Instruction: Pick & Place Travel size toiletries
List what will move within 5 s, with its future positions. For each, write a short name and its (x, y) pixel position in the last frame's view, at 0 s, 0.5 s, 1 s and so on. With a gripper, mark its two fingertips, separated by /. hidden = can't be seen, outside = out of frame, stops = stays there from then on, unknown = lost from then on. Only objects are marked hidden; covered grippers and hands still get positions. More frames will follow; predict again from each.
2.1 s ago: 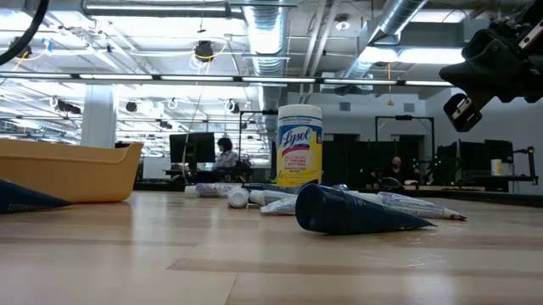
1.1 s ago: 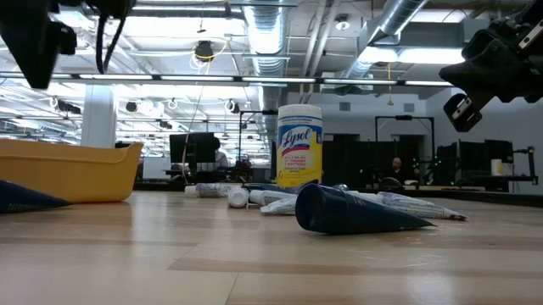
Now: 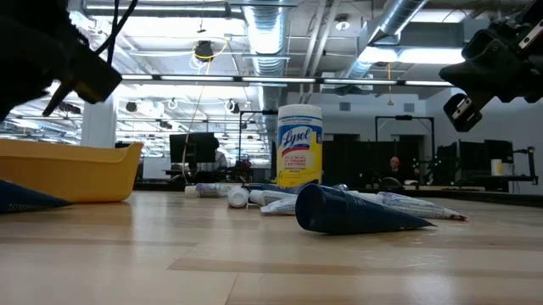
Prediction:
dark blue tube: (15, 197) (17, 197) (26, 175) (36, 142) hidden hidden hidden hidden hidden hidden hidden
robot's left gripper: outside outside outside outside outside outside outside outside (259, 78)/(270, 54) (281, 161)/(292, 155) (276, 184)/(283, 185)

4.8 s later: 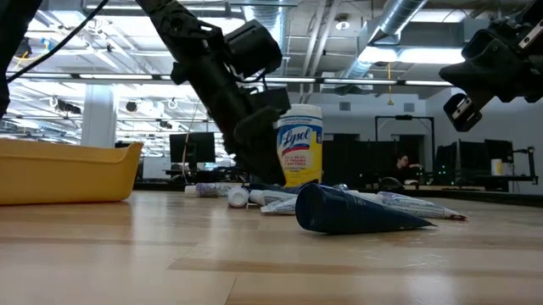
robot's left gripper: (275, 184)/(285, 184) (276, 185)/(282, 187) (261, 201)/(265, 204) (263, 197)/(265, 198) (238, 78)/(239, 64) outside outside outside outside outside (310, 2)/outside

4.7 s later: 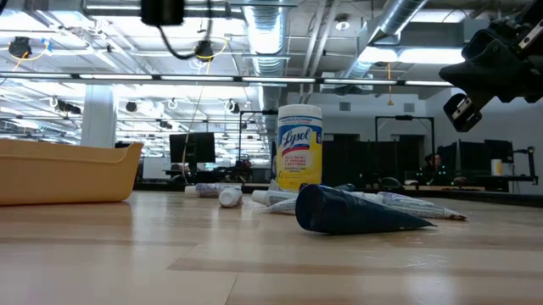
dark blue tube: (356, 211) (356, 211) (356, 211) (356, 211) (356, 211) (356, 211) (357, 208) (362, 192) (368, 176) (372, 164) hidden
robot's left gripper: outside (337, 65)/(362, 10) (321, 174)/(352, 153) (333, 143)/(361, 123) (365, 116)/(395, 83) (321, 152)/(364, 122) (336, 179)/(389, 168) (310, 207)/(355, 214) (319, 212)/(339, 216) (300, 116)/(316, 99) outside

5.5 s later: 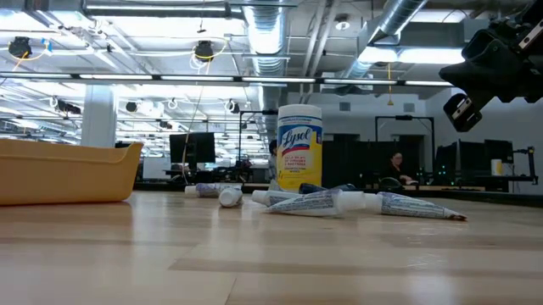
robot's left gripper: outside outside outside outside outside outside (14, 21)/outside (269, 78)/(282, 56) (290, 145)/(301, 139) (304, 164)/(318, 161) (301, 186)/(314, 186)

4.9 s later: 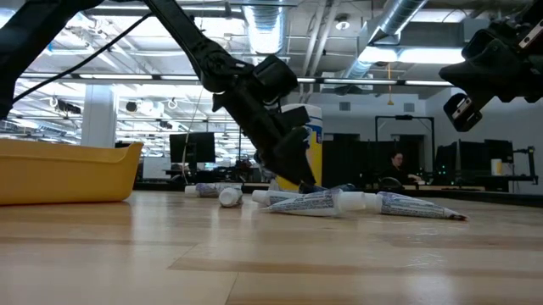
dark blue tube: (314, 190) (314, 190) (314, 190) (314, 190) (268, 102) (241, 49) hidden hidden hidden hidden hidden
robot's left gripper: (301, 184)/(314, 184) (301, 195)/(313, 197) (304, 194)/(310, 196) (306, 194)/(310, 195) (299, 127)/(302, 124) outside outside outside outside (61, 41)/outside (279, 87)/(296, 68)

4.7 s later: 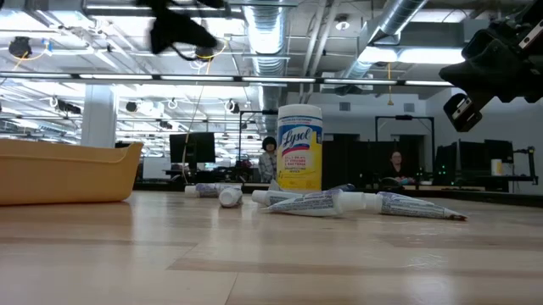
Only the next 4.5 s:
dark blue tube: (339, 191) (339, 191) (339, 191) (338, 186) (336, 160) (334, 145) hidden hidden hidden hidden
robot's left gripper: (217, 46)/(222, 10) (317, 104)/(337, 92) (332, 171)/(357, 172) (332, 205)/(355, 207) (336, 200)/(346, 201) (330, 90)/(339, 84) outside outside outside outside

